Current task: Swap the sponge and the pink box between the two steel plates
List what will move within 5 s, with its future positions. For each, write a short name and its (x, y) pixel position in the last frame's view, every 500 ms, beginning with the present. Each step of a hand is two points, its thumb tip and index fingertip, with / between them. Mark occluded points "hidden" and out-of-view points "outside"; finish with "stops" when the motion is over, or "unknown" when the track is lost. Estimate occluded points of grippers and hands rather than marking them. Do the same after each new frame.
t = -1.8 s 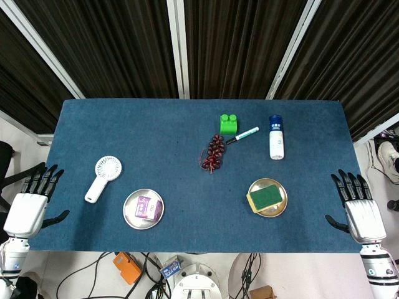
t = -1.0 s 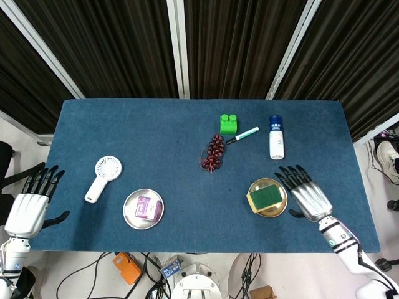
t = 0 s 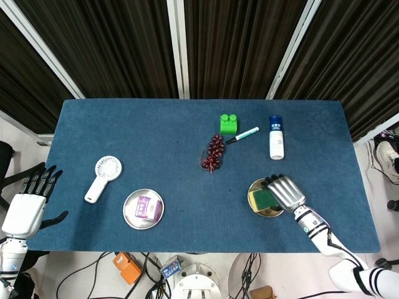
green and yellow sponge: (266, 199) (232, 189) (202, 181) (196, 179) stops
pink box: (148, 208) (148, 208) (148, 208) (148, 208) (148, 208) (148, 208) (148, 208) (156, 207) (198, 214) (205, 214) (207, 214)
left robot hand: (68, 212)/(62, 171) (69, 212)/(65, 171) (71, 214)/(69, 173) (80, 219)/(81, 178) (108, 225)/(114, 187) (133, 226)/(143, 192) (139, 227)/(152, 197) (147, 223)/(160, 196) (190, 229)/(203, 202) (200, 231)/(214, 201) (199, 204)/(209, 170)
right robot hand: (271, 208)/(262, 184) (237, 198)/(227, 174) (209, 191)/(195, 165) (218, 192)/(197, 158) (275, 203)/(262, 164) (314, 219)/(313, 176) (318, 217)/(317, 174) (318, 217)/(317, 174) (319, 216)/(319, 173) (321, 216)/(322, 172) (321, 216)/(322, 172)

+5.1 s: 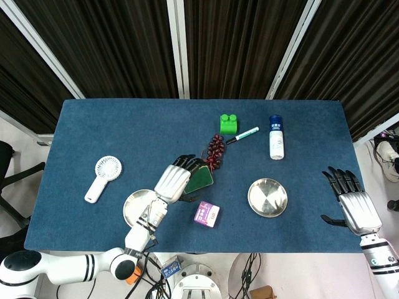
green and yellow sponge: (196, 179) (196, 179) (195, 179) (191, 182) (154, 202) (150, 204) stops
pink box: (207, 214) (207, 214) (207, 214) (207, 214) (207, 214) (207, 214) (207, 214) (207, 214) (207, 214) (242, 191) (270, 196)
left robot hand: (198, 197)/(207, 163) (199, 197)/(207, 164) (195, 194)/(201, 164) (185, 196)/(199, 166) (152, 216)/(163, 188) (152, 219)/(160, 185) (128, 219)/(134, 181) (114, 221)/(116, 182) (113, 221)/(114, 182) (108, 220)/(108, 181) (110, 219)/(112, 180)
right robot hand: (321, 216)/(322, 172) (321, 217)/(322, 173) (322, 217)/(324, 173) (322, 217)/(323, 173) (320, 219)/(319, 176) (313, 221)/(309, 178) (261, 226)/(238, 191) (212, 229)/(184, 200) (211, 226)/(194, 204) (246, 202)/(233, 178) (273, 209)/(261, 183)

